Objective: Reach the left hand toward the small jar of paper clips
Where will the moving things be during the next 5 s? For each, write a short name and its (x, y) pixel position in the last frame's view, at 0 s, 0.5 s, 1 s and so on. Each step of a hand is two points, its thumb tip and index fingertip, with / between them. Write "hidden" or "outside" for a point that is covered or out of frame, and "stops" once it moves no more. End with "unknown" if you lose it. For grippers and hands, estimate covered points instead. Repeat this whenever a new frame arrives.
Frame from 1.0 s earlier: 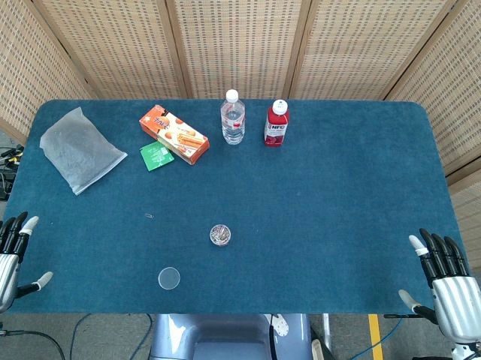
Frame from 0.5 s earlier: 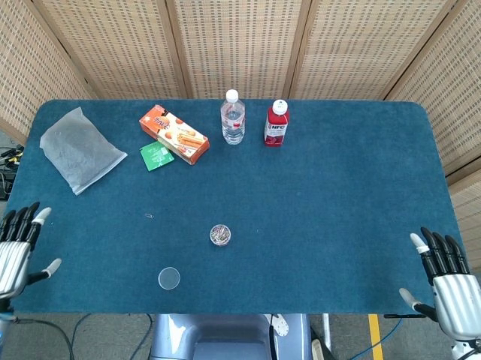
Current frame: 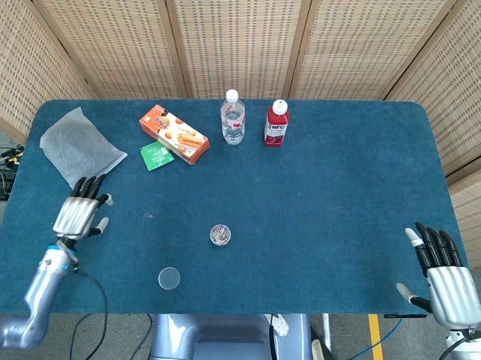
small metal paper clip: (149, 216) (149, 216) (149, 216) (149, 216) (149, 216) (148, 216) (145, 217) (170, 219) (207, 231) (219, 235) (220, 235)
left robot hand: (107, 219)/(110, 202) (127, 218)/(130, 206) (141, 220)/(144, 209) (146, 221)/(149, 212) (148, 221)/(151, 213) (147, 220)/(149, 215) (144, 218)/(145, 215) (169, 220)/(170, 218) (206, 232)/(208, 229) (217, 238)/(224, 227) (213, 240)/(235, 200)

